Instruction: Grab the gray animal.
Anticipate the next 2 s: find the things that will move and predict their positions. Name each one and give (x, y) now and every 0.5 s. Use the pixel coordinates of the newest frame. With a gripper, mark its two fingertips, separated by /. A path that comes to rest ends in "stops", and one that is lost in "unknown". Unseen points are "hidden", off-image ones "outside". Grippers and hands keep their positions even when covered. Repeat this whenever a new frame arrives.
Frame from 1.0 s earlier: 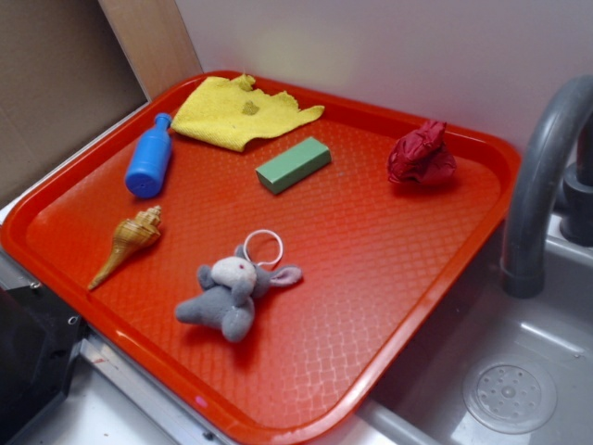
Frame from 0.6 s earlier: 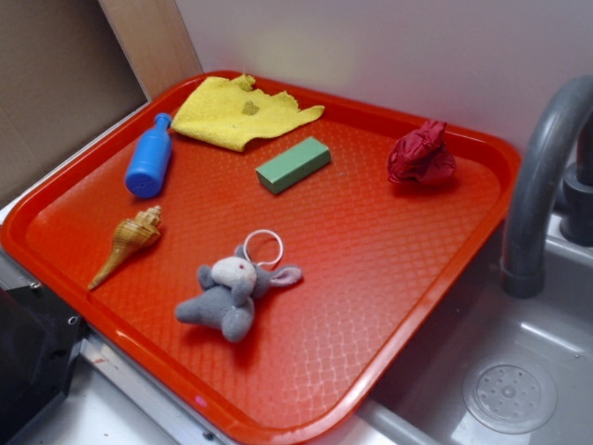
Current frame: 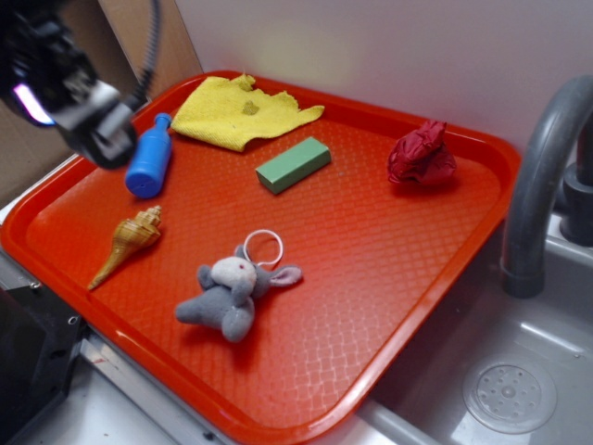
gray plush bunny: (233, 293) (233, 293) (233, 293) (218, 248) (170, 124)
robot's right gripper: (61, 114)/(111, 144) (137, 201)/(204, 229) (194, 277)/(261, 299) (251, 291)/(301, 310) (164, 117)/(203, 141)

